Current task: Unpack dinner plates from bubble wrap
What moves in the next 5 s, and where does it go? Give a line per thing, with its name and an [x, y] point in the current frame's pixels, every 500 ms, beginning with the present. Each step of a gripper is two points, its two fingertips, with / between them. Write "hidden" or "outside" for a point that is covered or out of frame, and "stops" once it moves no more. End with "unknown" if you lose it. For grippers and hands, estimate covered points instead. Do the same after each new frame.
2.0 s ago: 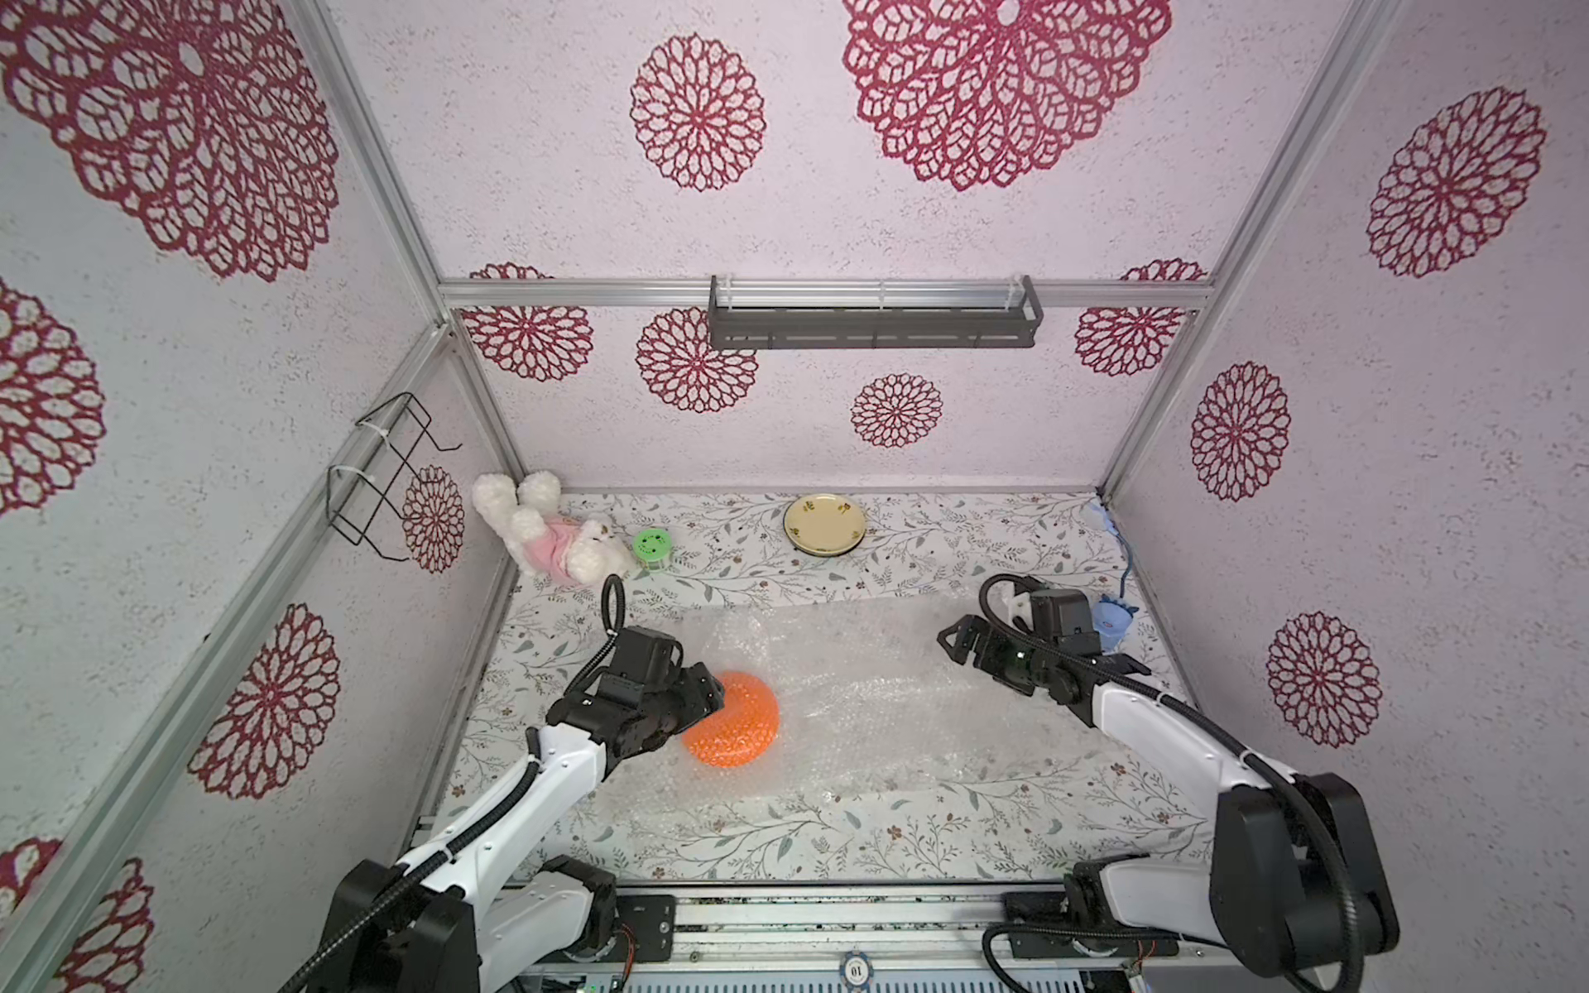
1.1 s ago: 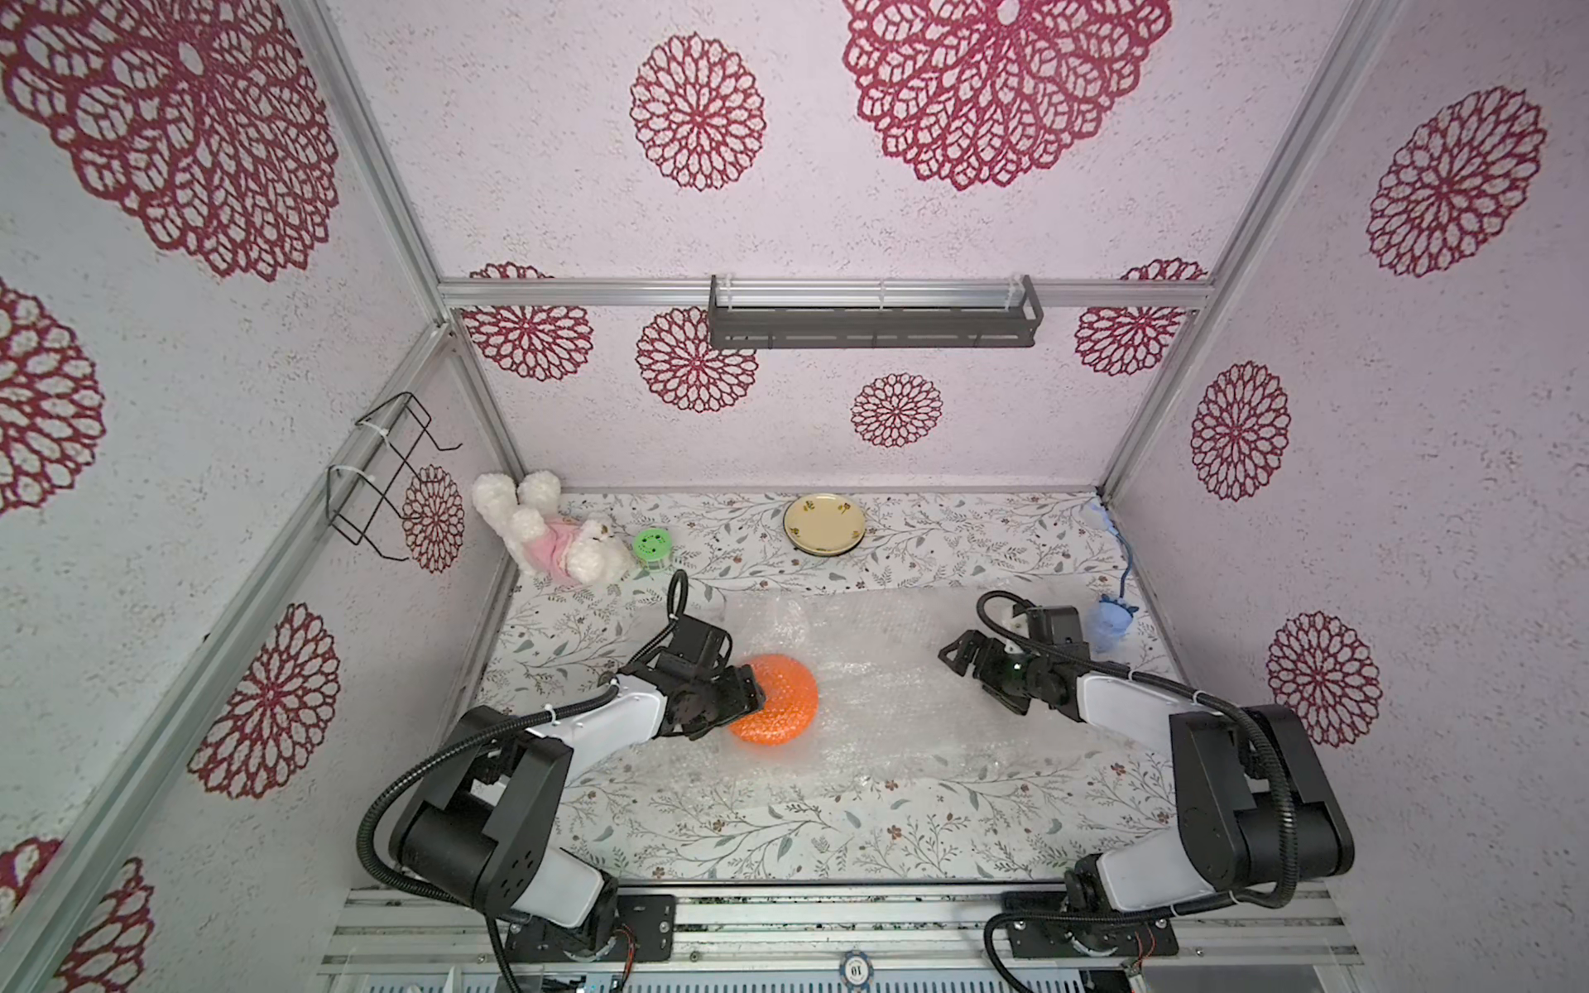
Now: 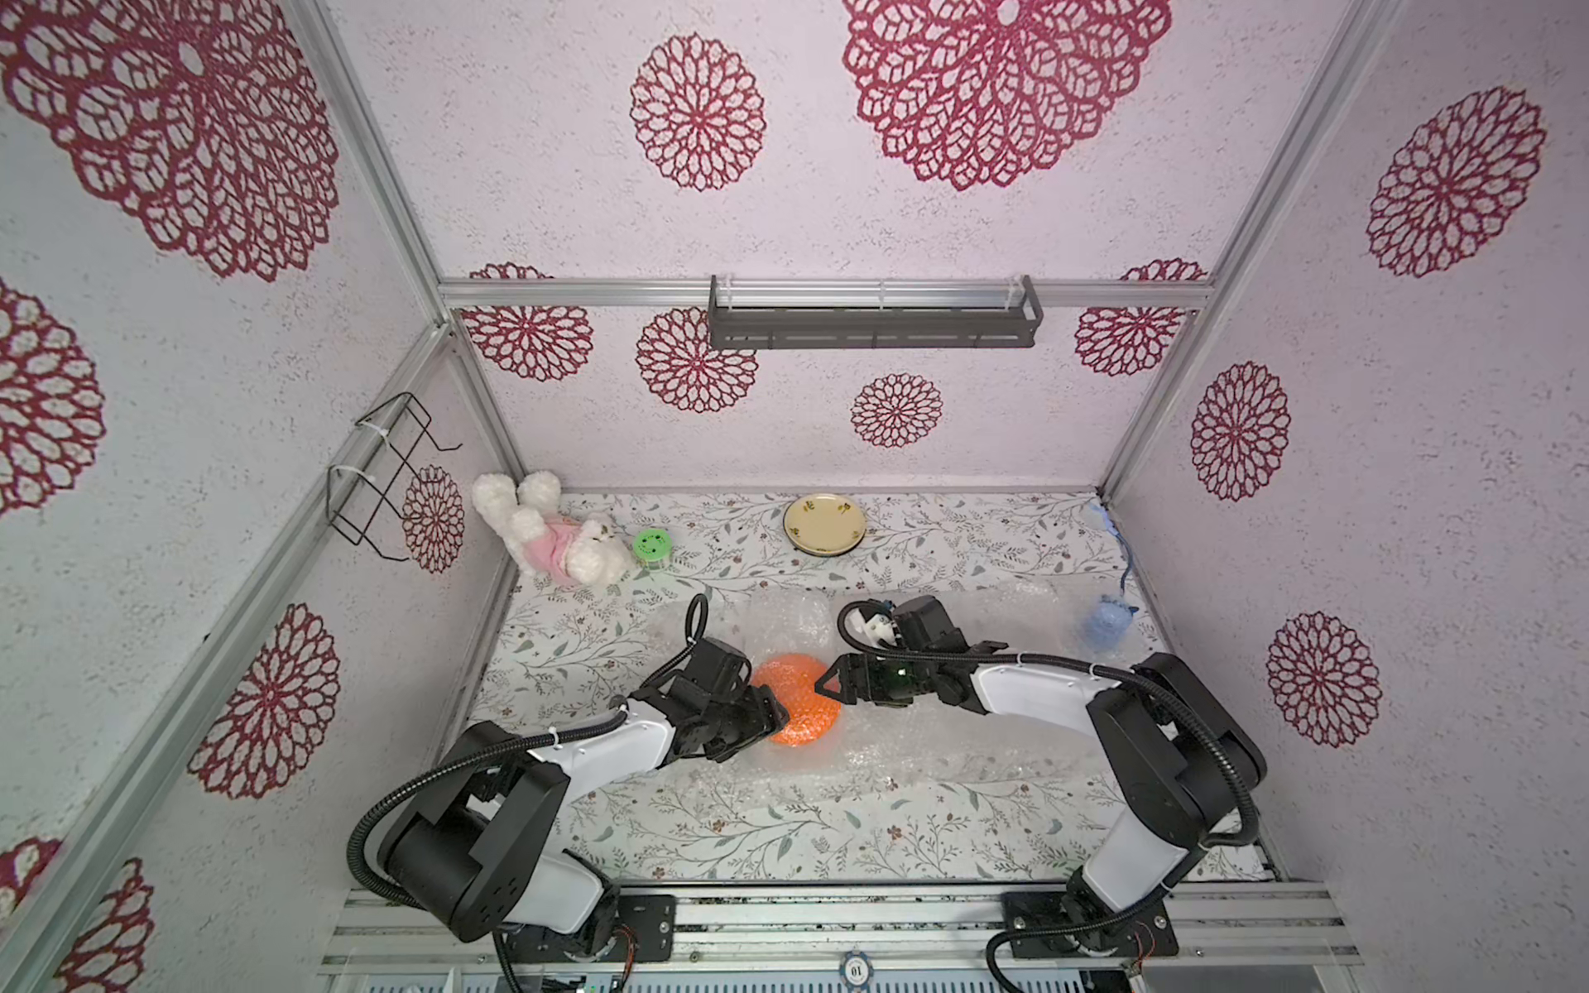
orange plate: [797, 700] [799, 697] [799, 692] [799, 686] [796, 677] [792, 675] [789, 670] [787, 665] [837, 653] [909, 634] [921, 658]
robot's left gripper: [753, 738]/[789, 718] [756, 734]/[790, 715] [761, 729]/[794, 710] [764, 726]/[796, 708] [764, 726]/[796, 708] [761, 729]/[794, 711] [740, 711]/[779, 687] [708, 725]/[747, 695] [690, 732]/[730, 703] stops
robot's right gripper: [815, 689]/[850, 692] [810, 691]/[847, 694] [807, 690]/[841, 694] [807, 684]/[838, 686] [810, 677]/[829, 678] [812, 679]/[819, 680] [806, 676]/[810, 676] [801, 667]/[803, 667] [823, 637]/[824, 637] [912, 621]/[915, 623] [886, 661]/[890, 660]

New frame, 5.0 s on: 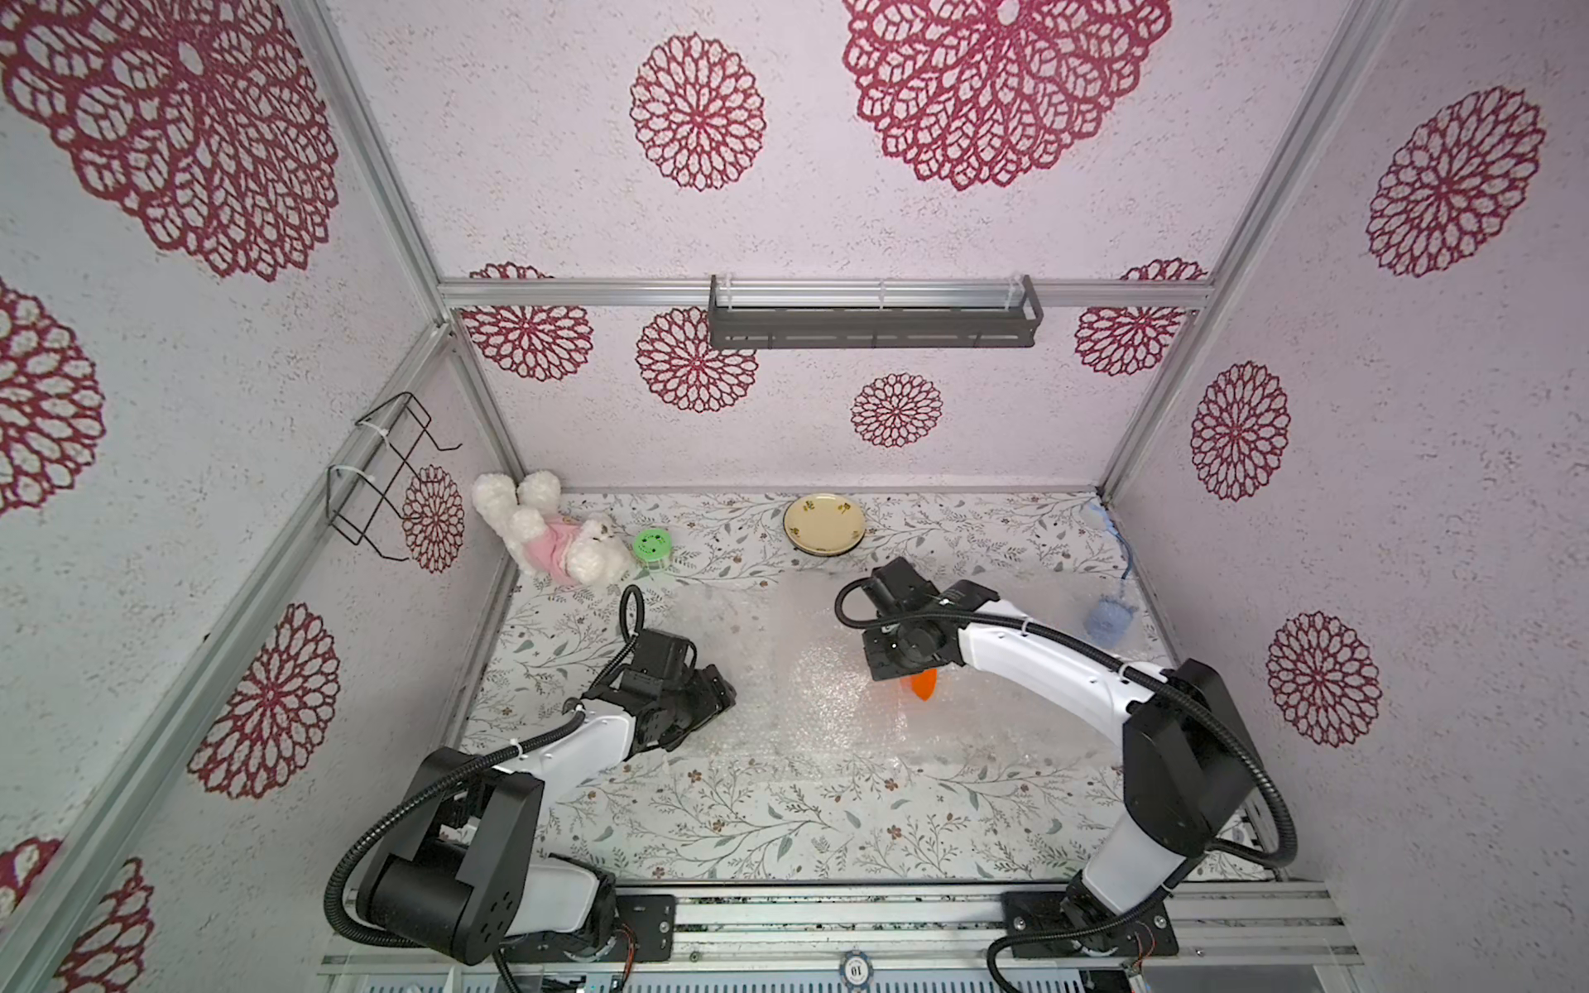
orange plate: [921, 658] [899, 660] stops
robot's left gripper: [694, 723]/[733, 694] [698, 716]/[736, 688] [695, 722]/[738, 695] [769, 694]/[826, 695] [857, 690]/[910, 702] [896, 685]/[943, 693] [891, 694]/[931, 701] [926, 735]/[972, 758] [906, 716]/[950, 736] [900, 708]/[913, 713] [867, 705]/[869, 706]
robot's right gripper: [883, 661]/[887, 661] [847, 683]/[865, 678] [801, 650]/[847, 646] [907, 632]/[951, 652] [898, 630]/[931, 657] [899, 632]/[928, 666] [900, 640]/[928, 677] [900, 627]/[924, 663] [899, 625]/[924, 661] [899, 624]/[923, 661] [906, 603]/[934, 636]

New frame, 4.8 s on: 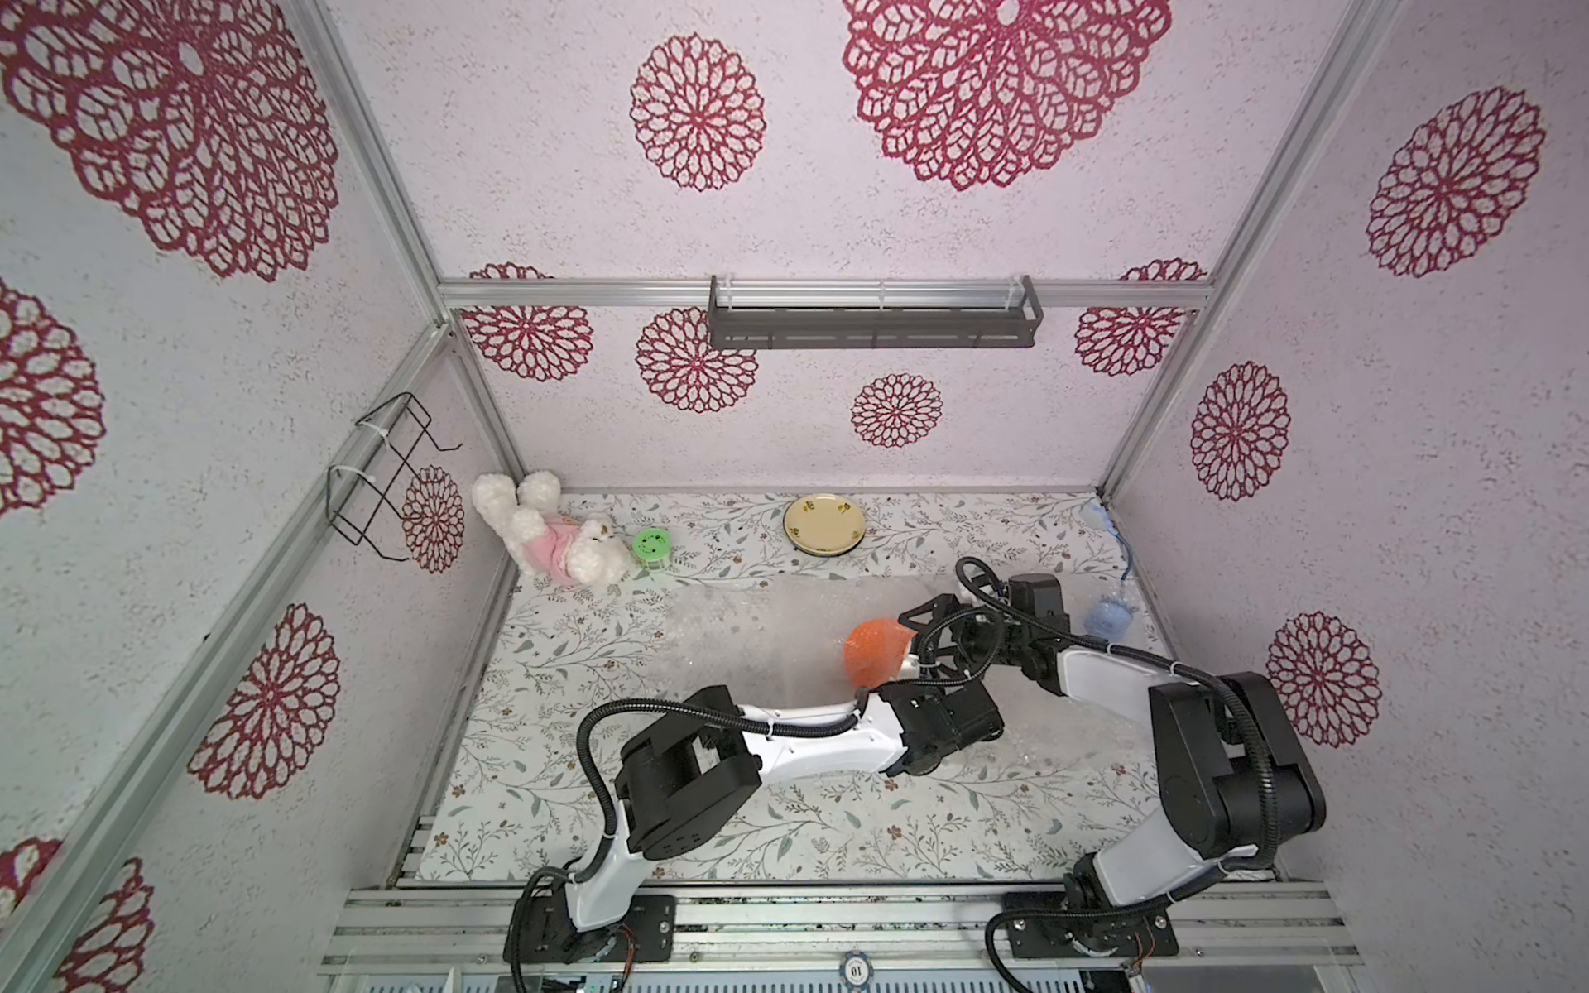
orange plate: [889, 660] [889, 660] [889, 660] [889, 660] [889, 660] [886, 659] [880, 656] [882, 650] [876, 613] [859, 534] [845, 509]
robot's left gripper: [893, 702]/[895, 703] [856, 685]/[858, 685] [716, 696]/[720, 695] [595, 729]/[625, 695] [719, 687]/[769, 663] [802, 715]/[852, 711] [818, 709]/[868, 706] [808, 703]/[862, 703] [770, 685]/[830, 681] [746, 677]/[806, 668] [747, 681]/[806, 672]
robot's right gripper: [900, 618]/[923, 655] [924, 595]/[956, 626] [930, 635]/[965, 669] [925, 636]/[957, 669] [912, 653]/[949, 673] [915, 667]/[931, 673] [920, 671]/[928, 674] [922, 656]/[925, 658] [919, 616]/[921, 617] [896, 542]/[898, 544] [880, 520]/[882, 523]

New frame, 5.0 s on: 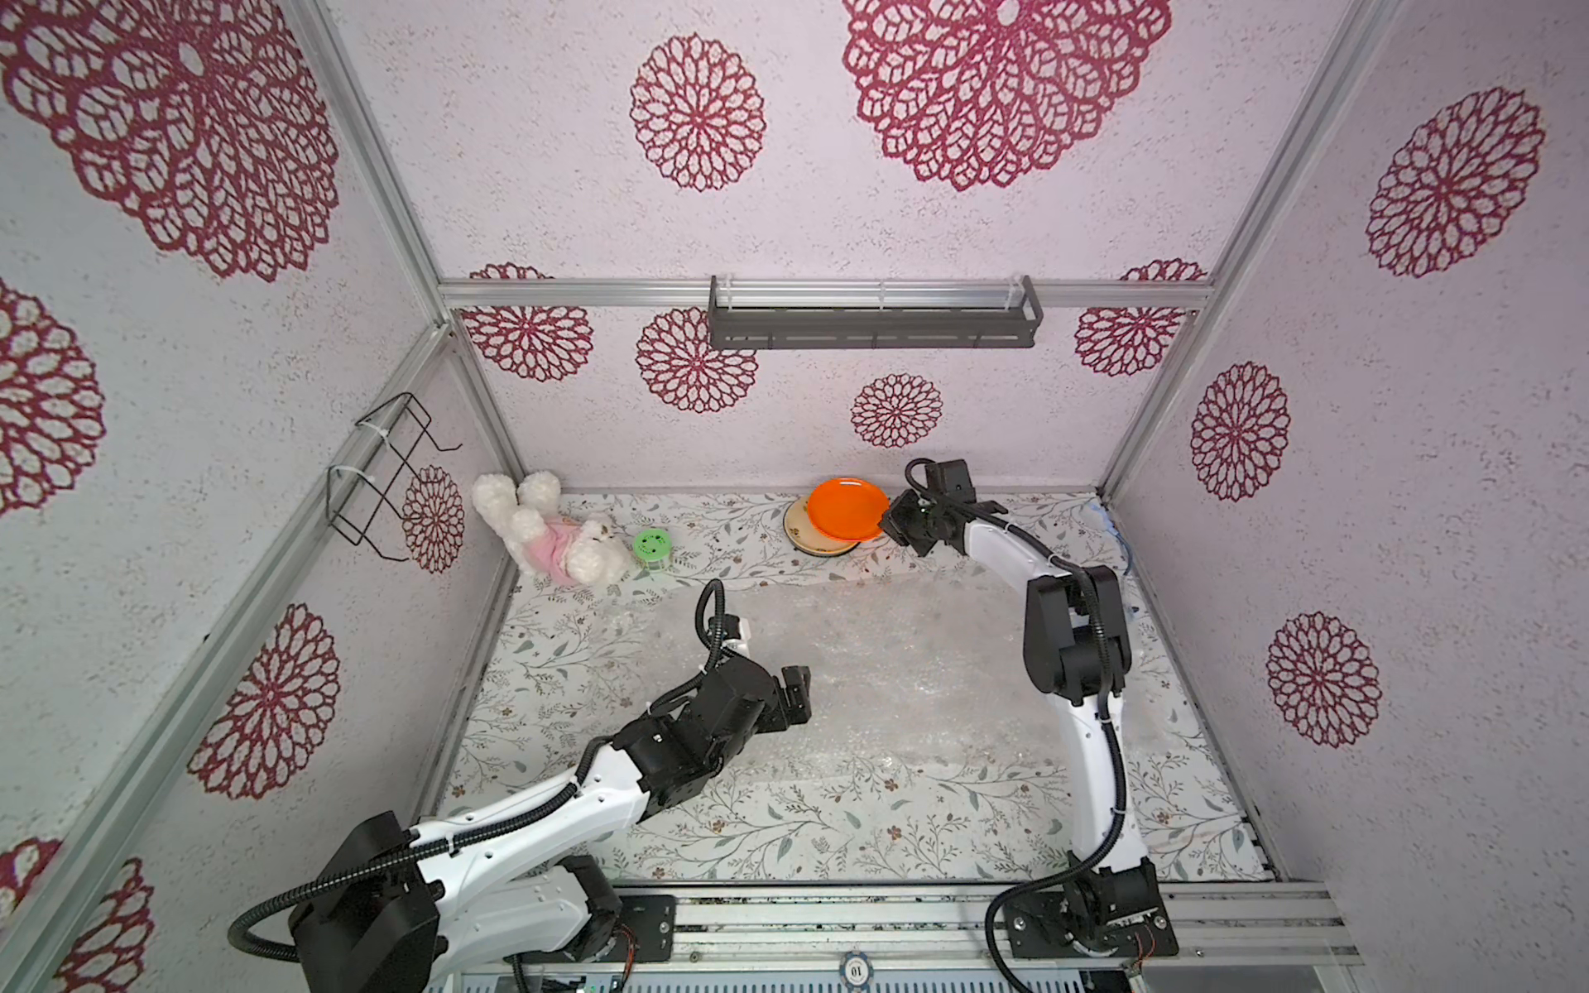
robot's left gripper: [747, 681]/[806, 672] [744, 688]/[803, 678] [734, 693]/[792, 680] [723, 692]/[782, 678] [686, 694]/[743, 671] [627, 681]/[678, 642] [617, 695]/[663, 655] [642, 686]/[676, 660] [649, 674]/[680, 651] [661, 665]/[695, 639] [613, 599]/[665, 571]
robot's right gripper: [881, 520]/[883, 522] [856, 513]/[858, 515] [852, 524]/[853, 526] [848, 520]/[855, 528] [841, 509]/[862, 531] [845, 493]/[874, 515] [952, 592]/[998, 619] [1024, 658]/[1070, 700] [1054, 650]/[1098, 695] [1082, 665]/[1118, 717] [1040, 584]/[1087, 621]

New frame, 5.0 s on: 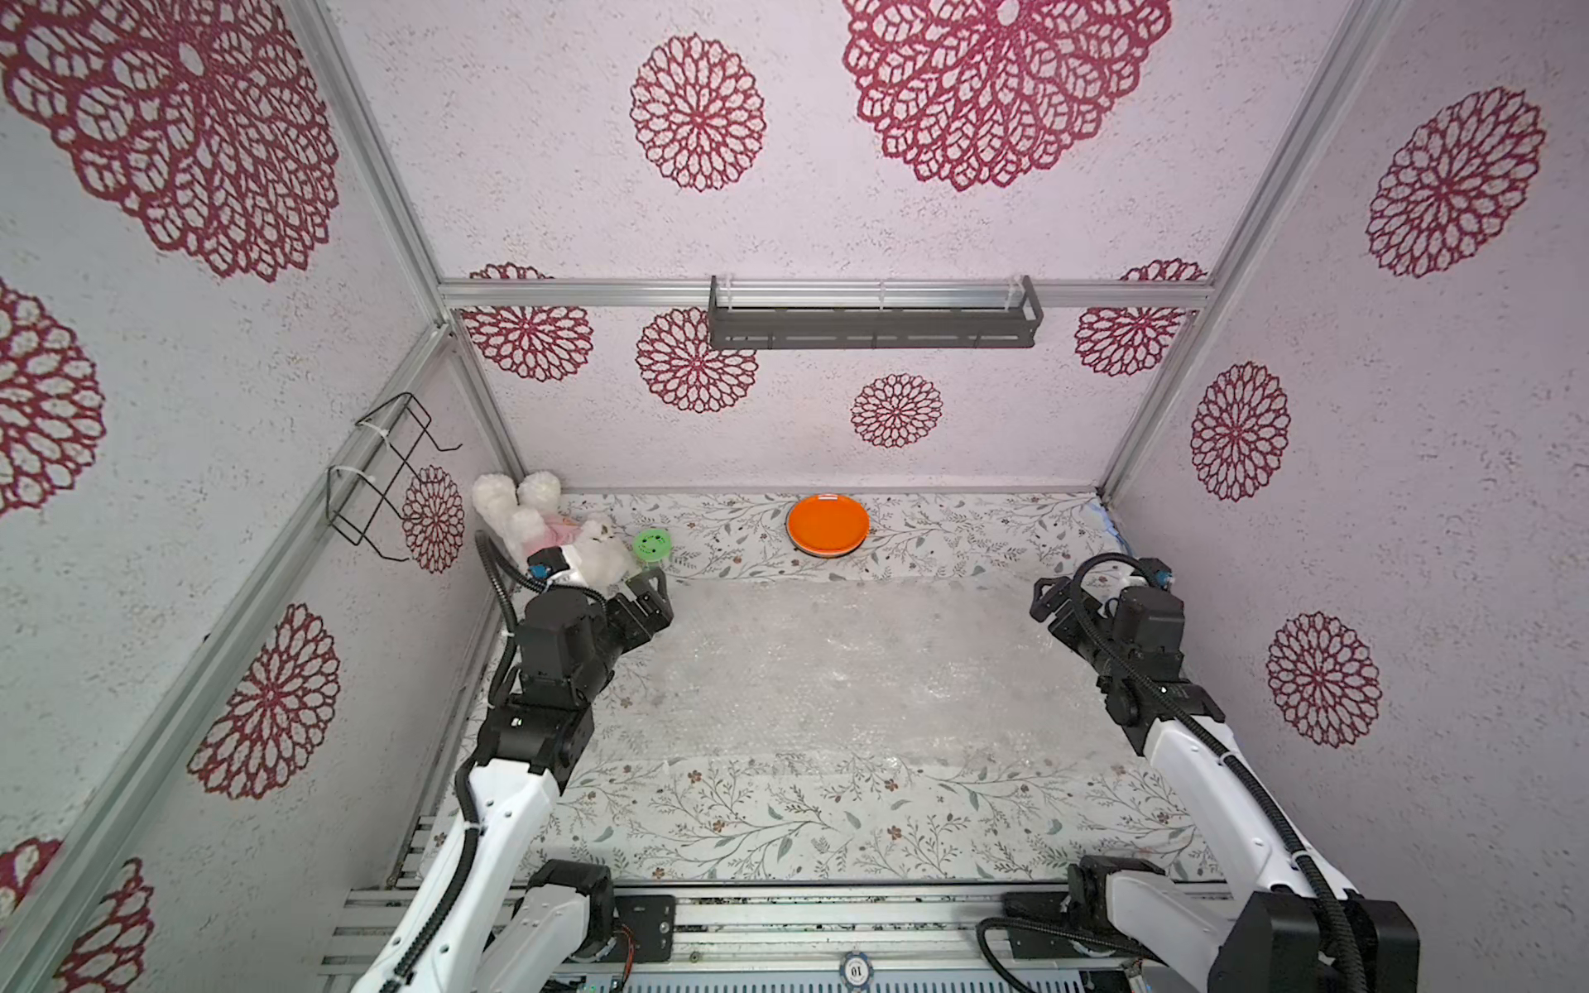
robot's left gripper: [604, 602]/[658, 574] [502, 681]/[564, 643] [535, 644]/[595, 622] [525, 630]/[586, 606] stops
robot's right gripper: [1040, 582]/[1088, 618] [1034, 627]/[1095, 648] [1042, 627]/[1105, 644] [1023, 624]/[1086, 632] stops

